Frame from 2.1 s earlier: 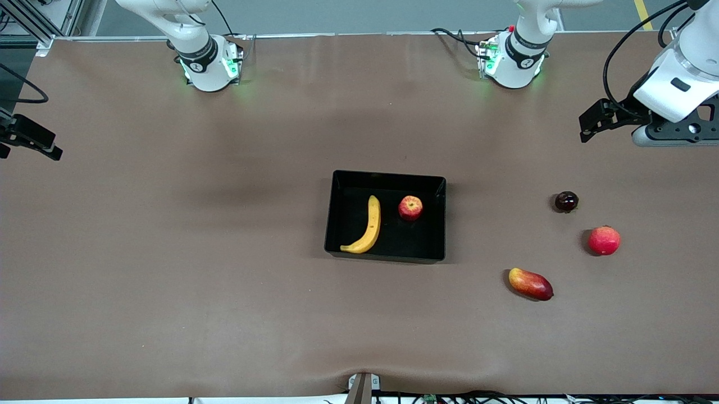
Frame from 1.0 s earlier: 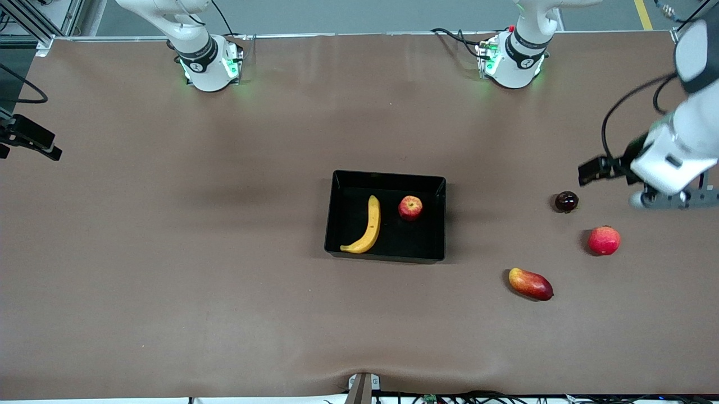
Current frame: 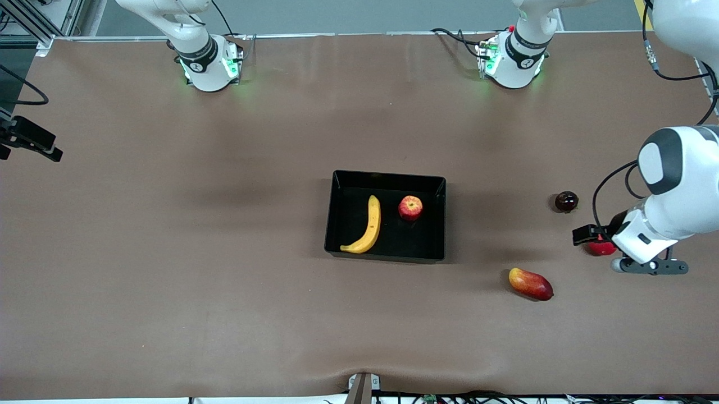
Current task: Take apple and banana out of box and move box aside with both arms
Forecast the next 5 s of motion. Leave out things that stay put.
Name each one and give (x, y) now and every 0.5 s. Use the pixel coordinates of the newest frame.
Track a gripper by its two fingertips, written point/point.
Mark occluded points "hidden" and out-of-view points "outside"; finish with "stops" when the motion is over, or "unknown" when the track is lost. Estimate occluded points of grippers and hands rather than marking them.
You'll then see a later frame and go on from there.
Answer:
small red-yellow apple: (410, 208) (410, 208) (410, 208) hidden hidden hidden hidden (545, 233) (545, 237) stops
robot's left gripper: (576, 243)/(613, 244) (511, 238)/(547, 240) (423, 220)/(456, 218) (398, 214)/(428, 208) (399, 213)/(421, 207) (401, 222)/(424, 217) (484, 236)/(511, 232) (537, 237)/(563, 235) (536, 244)/(559, 241) (533, 248)/(562, 244) (524, 238)/(560, 235)
robot's right gripper: (10, 156)/(59, 158) (40, 176)/(84, 178) (39, 179)/(83, 181) (39, 179)/(83, 180) (39, 179)/(83, 180) (39, 178)/(83, 180) (42, 180)/(85, 181) (54, 183)/(97, 184) (57, 186)/(99, 186) (60, 194)/(101, 194) (61, 199)/(102, 200)

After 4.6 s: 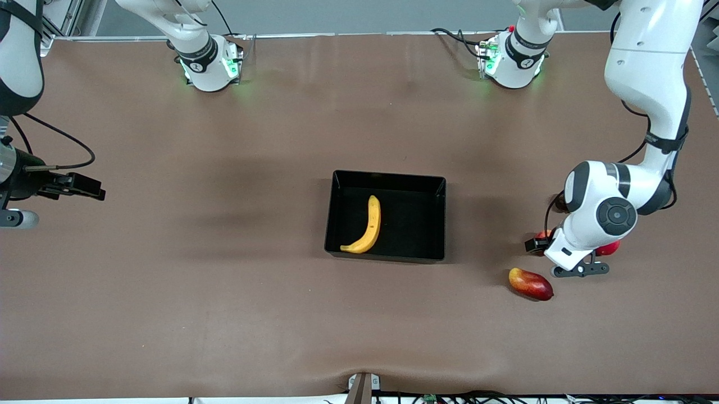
yellow banana: (366, 228) (366, 228) (366, 228) (366, 228) (366, 228) (365, 228) (363, 228) (363, 231) (373, 235) (453, 238) (507, 253)
robot's left gripper: (533, 249)/(564, 246) (516, 235)/(553, 232) (427, 223)/(461, 216) (371, 220)/(403, 217) (358, 222)/(388, 220) (354, 220)/(383, 218) (359, 222)/(371, 222) (361, 224)/(372, 224) (372, 226)/(385, 224) (452, 229)/(465, 229) (532, 236)/(545, 235)
robot's right gripper: (60, 195)/(102, 196) (61, 199)/(102, 200) (61, 199)/(103, 199) (68, 185)/(109, 186) (68, 180)/(109, 180) (68, 183)/(109, 183) (84, 195)/(125, 194) (116, 199)/(155, 195) (176, 209)/(211, 206) (248, 207)/(281, 208) (299, 212)/(330, 213)

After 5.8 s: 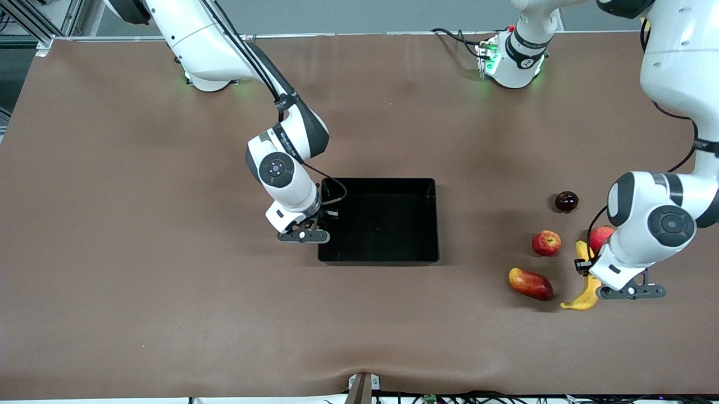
black box: (377, 221) (338, 233) (259, 228) (179, 225) (158, 225) (152, 225) stops
robot's left gripper: (586, 273)/(599, 273) (589, 286)/(601, 286) (583, 288)/(599, 287) (580, 280)/(616, 275) (615, 246)/(659, 239) (644, 199)/(694, 190) (663, 181)/(713, 178) (646, 157)/(694, 151) (618, 151)/(665, 143) (614, 151)/(660, 143) (619, 147)/(666, 138)
robot's right gripper: (322, 225)/(324, 225) (283, 230)/(285, 230) (194, 230)/(196, 230) (113, 230)/(115, 230) (100, 231)/(102, 231) (102, 231)/(103, 230) (92, 229)/(102, 229) (29, 252)/(62, 246) (52, 249)/(90, 248) (76, 204)/(117, 211) (27, 145)/(77, 146)

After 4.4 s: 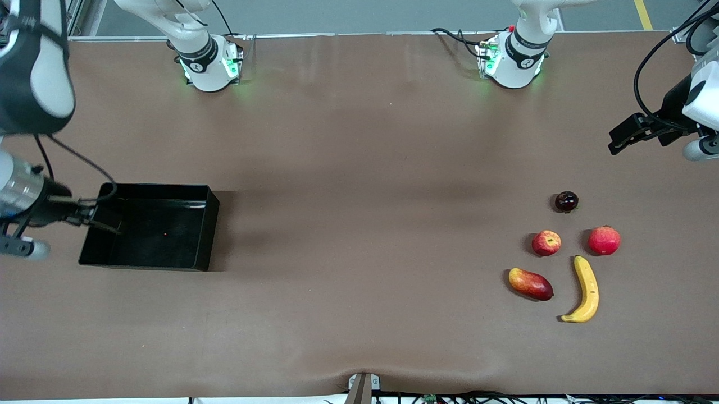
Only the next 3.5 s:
robot's left gripper: (612, 152)/(658, 143) (620, 148)/(666, 139) (614, 143)/(661, 135) (615, 140)/(662, 131) (613, 138)/(660, 130) (618, 136)/(665, 128) (623, 134)/(671, 126) (626, 134)/(674, 125)
robot's right gripper: (82, 222)/(121, 228) (36, 159)/(83, 161) (26, 144)/(73, 146) (38, 142)/(84, 142) (32, 141)/(79, 141) stops

